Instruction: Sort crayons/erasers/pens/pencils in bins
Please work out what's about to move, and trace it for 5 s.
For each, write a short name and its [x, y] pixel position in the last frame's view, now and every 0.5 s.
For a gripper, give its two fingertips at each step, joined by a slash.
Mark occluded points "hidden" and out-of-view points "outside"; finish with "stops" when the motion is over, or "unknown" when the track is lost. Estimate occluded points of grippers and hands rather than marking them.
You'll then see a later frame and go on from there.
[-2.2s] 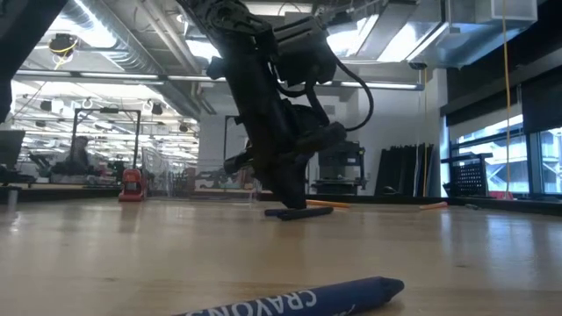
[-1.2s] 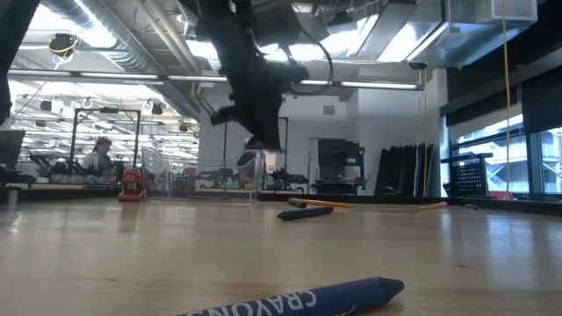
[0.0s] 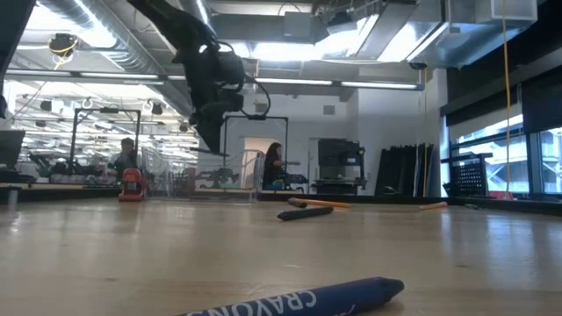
purple crayon: [209, 152] [209, 173] [209, 194] stops
robot's left gripper: [215, 154]/[215, 154] [217, 156]/[218, 156] [216, 146]/[219, 146] [244, 73]/[247, 68] [246, 48]/[250, 41] [242, 36]/[247, 28] [242, 33]/[246, 25] [238, 50]/[245, 42] [299, 105]/[307, 99] [315, 144]/[324, 138] [315, 155]/[324, 150]
robot's right gripper: outside outside outside [369, 18]/[365, 25] [353, 81]/[349, 87] [333, 143]/[322, 143] [327, 156]/[316, 154] [359, 131]/[348, 132] [378, 56]/[369, 62] outside outside

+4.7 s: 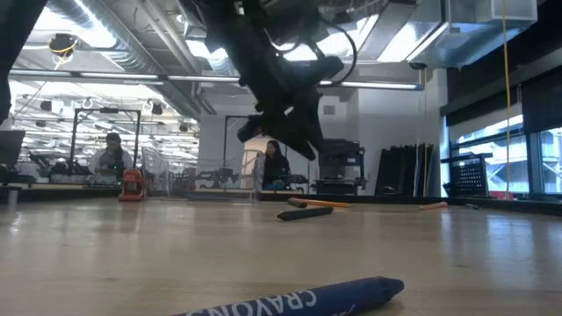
black pen: [306, 213] [306, 213] [306, 213] [306, 213] [306, 213] [306, 213] [306, 213] [295, 212] [290, 210] [276, 171] [259, 122]
robot's left gripper: [315, 156]/[324, 151] [315, 156]/[323, 150] [312, 156]/[320, 151] [296, 166]/[318, 158] [310, 187]/[334, 185] [308, 210]/[332, 210] [312, 214]/[335, 215] [315, 216]/[320, 216] [314, 215]/[317, 215] [299, 187]/[302, 187] [289, 129]/[291, 128]

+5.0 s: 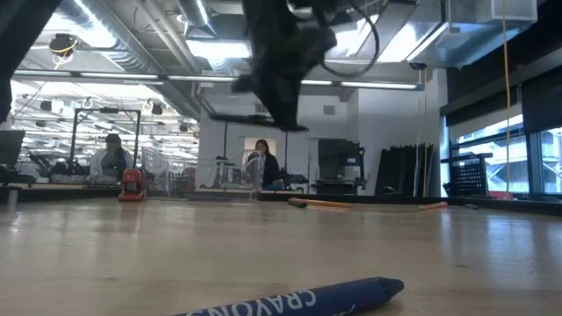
black pen: [259, 122] [226, 55] [275, 167] [295, 209] stops
robot's left gripper: [289, 129]/[291, 128] [250, 55]/[251, 54] [230, 47]/[230, 47] [231, 47]/[231, 47] [239, 62]/[241, 58] [253, 137]/[251, 136] [270, 176]/[267, 178] [268, 191]/[265, 193] [266, 199]/[263, 201] [267, 209]/[264, 212] [265, 214]/[262, 215]

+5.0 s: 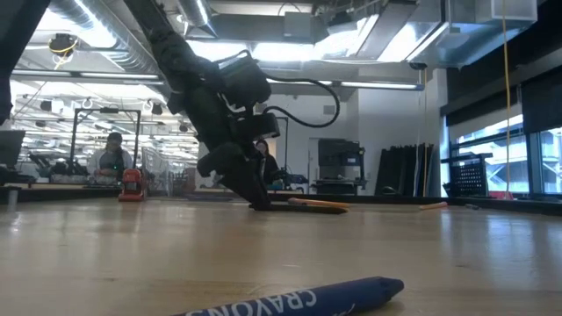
black pen: [298, 208] [297, 207] [292, 203] [273, 184] [231, 143] [155, 88] [79, 32] hidden hidden hidden hidden
robot's left gripper: [265, 214]/[262, 215] [261, 216]/[260, 217] [258, 215]/[257, 215] [244, 184]/[244, 184] [206, 138]/[205, 137] [125, 84]/[124, 82] [9, 3]/[7, 0] outside outside outside outside

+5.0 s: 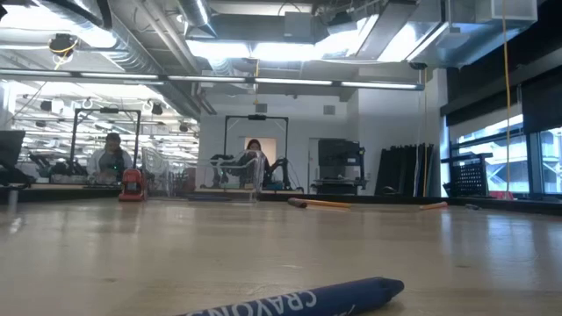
robot's left gripper: outside outside outside [120, 29]/[125, 16] [132, 21]/[134, 8] outside outside outside outside outside outside
robot's right gripper: outside outside outside outside outside outside outside [359, 7]/[314, 34] [378, 138]/[314, 159] [395, 289]/[312, 277] outside/[317, 314]

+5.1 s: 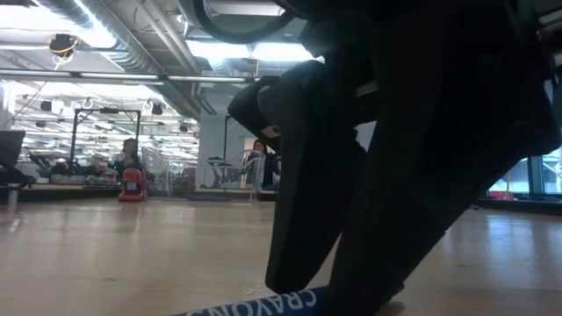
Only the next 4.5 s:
blue crayon: [281, 306] [246, 303] [221, 297] [207, 276] [193, 177] [189, 107] [206, 105] [223, 103] [226, 130] [223, 173]
robot's left gripper: outside outside outside outside outside outside [148, 31]/[147, 24] [180, 63]/[185, 60] [184, 83]/[190, 82] [182, 87]/[189, 87]
robot's right gripper: outside outside outside [270, 277]/[266, 274] [230, 174]/[229, 175] [221, 99]/[221, 101] [211, 78]/[211, 79] [229, 103]/[230, 103] [237, 138]/[238, 138] [232, 142]/[232, 141]

